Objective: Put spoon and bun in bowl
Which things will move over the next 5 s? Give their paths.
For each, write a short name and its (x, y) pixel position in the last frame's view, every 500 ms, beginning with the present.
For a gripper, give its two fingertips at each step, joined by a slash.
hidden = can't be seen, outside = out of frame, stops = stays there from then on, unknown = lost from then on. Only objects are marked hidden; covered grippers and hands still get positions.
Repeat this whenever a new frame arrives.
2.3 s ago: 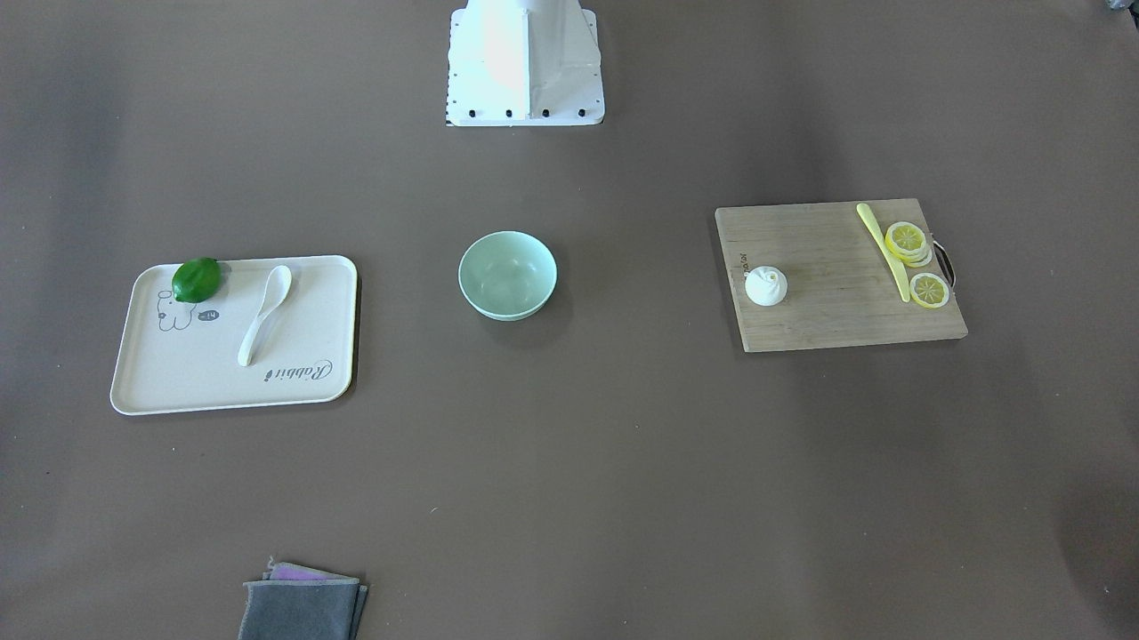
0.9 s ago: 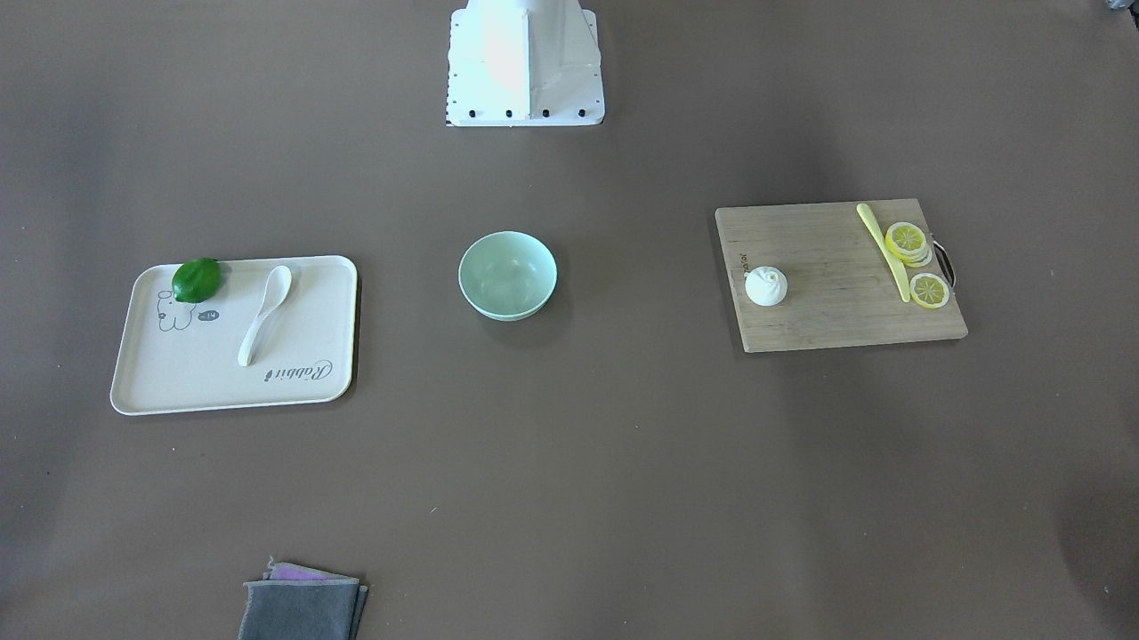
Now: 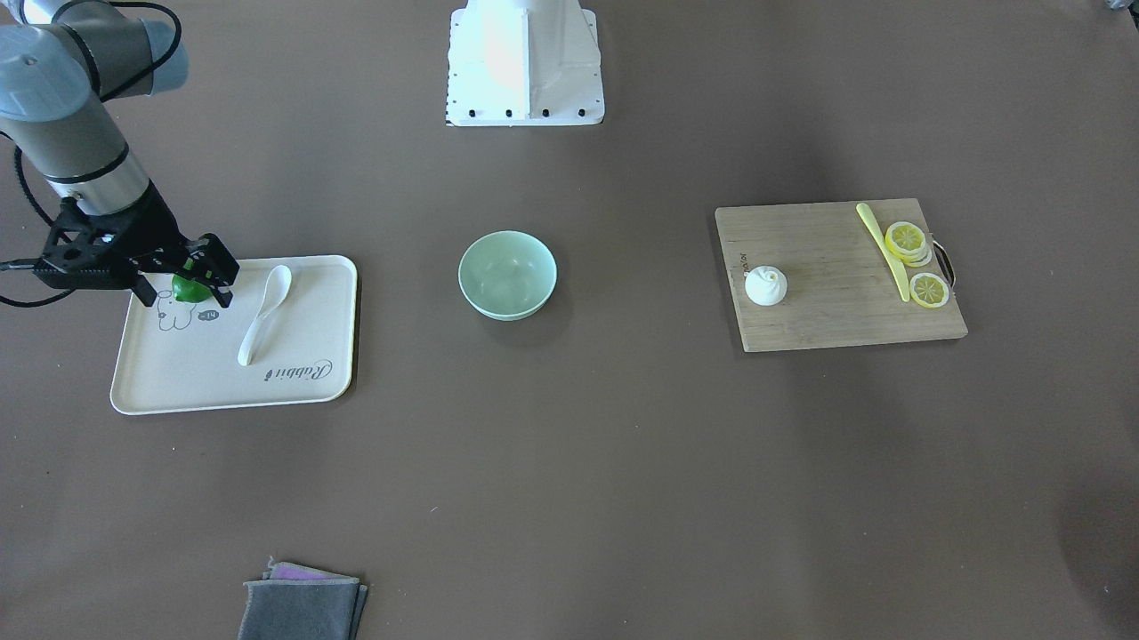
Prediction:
white ceramic spoon: (267, 311) (268, 311) (269, 311) (273, 311) (339, 305) (402, 300) (444, 295) (487, 290) stops
robot's left gripper: outside outside outside outside outside outside outside outside outside (1107, 236)/(1034, 208) (955, 249)/(887, 230)
robot's right gripper: (220, 306)/(149, 307) (296, 332)/(239, 330) (299, 340)/(264, 337) (290, 339)/(278, 338) (317, 333)/(312, 332) (416, 314)/(411, 313) (494, 283)/(490, 282) (505, 283)/(492, 278) (510, 289)/(455, 273) (410, 305)/(339, 292) (213, 304)/(129, 307)

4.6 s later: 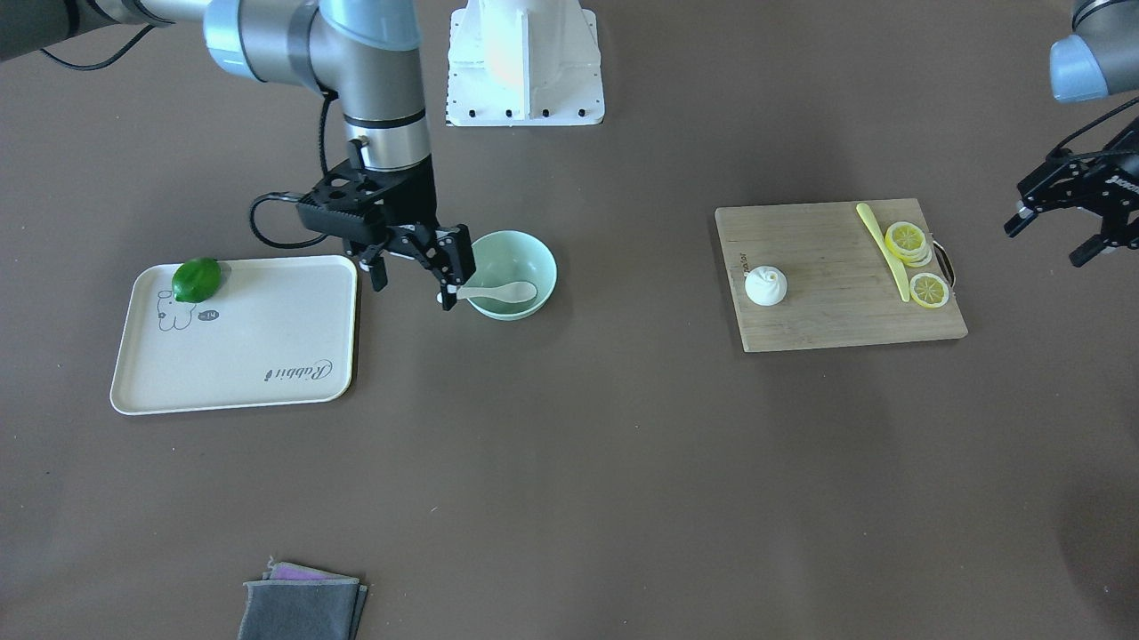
white steamed bun: (765, 286) (765, 286) (765, 286) (765, 286) (740, 285) (690, 282) (584, 269) (522, 270) (527, 281) stops
robot's left gripper: (1081, 237)/(1008, 211) (930, 253)/(863, 234) (850, 267)/(788, 252) (827, 280)/(784, 271) (796, 271)/(783, 268) (709, 268)/(700, 266) (555, 250)/(548, 248) (545, 250)/(507, 243) (586, 241)/(518, 227) (781, 251)/(705, 244) (1104, 222)/(1011, 211)
robot's right gripper: (381, 305)/(308, 295) (177, 303)/(90, 309) (13, 287)/outside outside outside outside outside outside outside outside outside

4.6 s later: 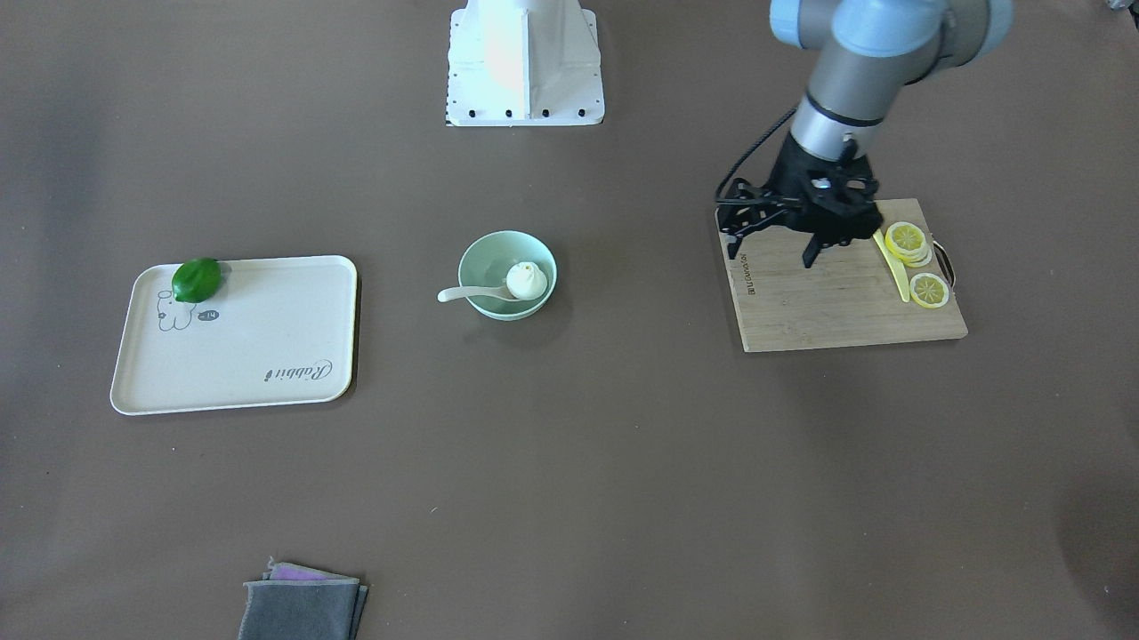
robot's left gripper: (828, 247)/(750, 241) outside/(1063, 204) outside outside outside stops

